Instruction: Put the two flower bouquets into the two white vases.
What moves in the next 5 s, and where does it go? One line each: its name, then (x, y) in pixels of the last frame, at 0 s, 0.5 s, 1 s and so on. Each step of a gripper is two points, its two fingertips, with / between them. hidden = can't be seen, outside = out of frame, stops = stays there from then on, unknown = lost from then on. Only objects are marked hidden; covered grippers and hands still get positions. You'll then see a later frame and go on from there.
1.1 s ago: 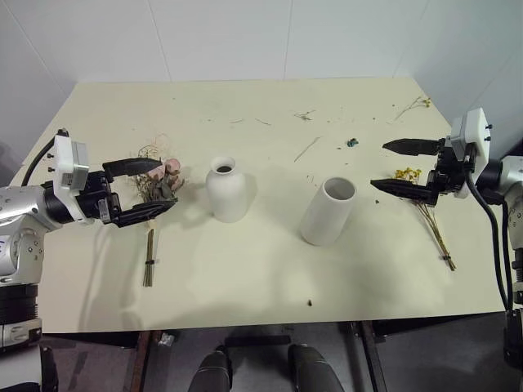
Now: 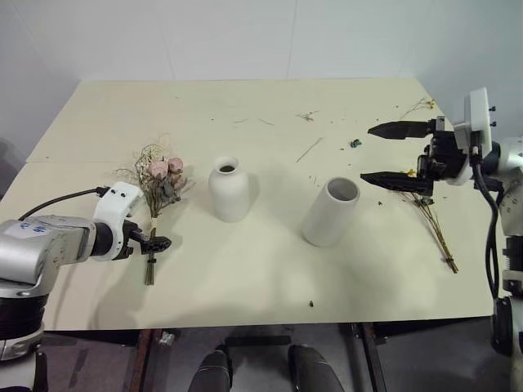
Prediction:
pink rose bouquet: (157, 198) (149, 144) (140, 77) (131, 10) (206, 21) (214, 51) (219, 100) (222, 98) (210, 97) (207, 97) (205, 98)
yellow flower bouquet: (422, 206) (422, 206) (422, 206) (422, 206) (422, 206) (422, 206) (422, 206) (422, 206) (422, 206) (417, 202) (411, 164)
left gripper: (169, 239)/(172, 243) (166, 188)/(168, 191) (163, 123)/(165, 127) (159, 59)/(162, 62) (228, 83)/(231, 87) (227, 102)/(235, 111) (214, 126)/(234, 147) (184, 154)/(191, 195) (196, 173)/(203, 219) (199, 173)/(208, 220) (198, 169)/(208, 217)
right gripper: (368, 131)/(360, 176) (369, 144)/(363, 189) (366, 151)/(363, 198) (364, 158)/(363, 206) (355, 147)/(351, 194) (357, 151)/(349, 197) (359, 149)/(350, 195) (423, 175)/(405, 203) (440, 214)/(421, 228) (425, 218)/(417, 224) (422, 185)/(420, 189)

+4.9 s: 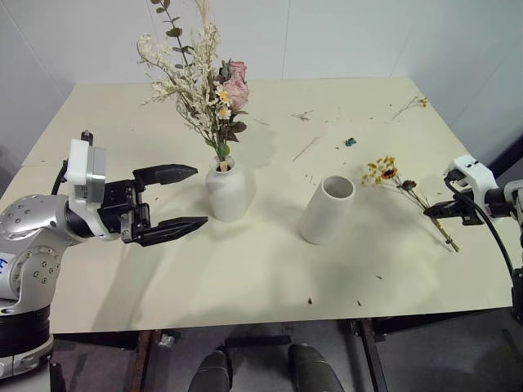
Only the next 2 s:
yellow flower bouquet: (407, 194) (426, 45) (399, 62) (355, 124) (326, 164)
left gripper: (198, 171)/(208, 219) (199, 163)/(208, 208) (207, 155)/(216, 198) (211, 151)/(220, 195) (208, 149)/(218, 194)
right gripper: (426, 210)/(423, 213) (408, 86)/(405, 91) (374, 108)/(372, 112) (360, 141)/(353, 153) (371, 154)/(358, 178)

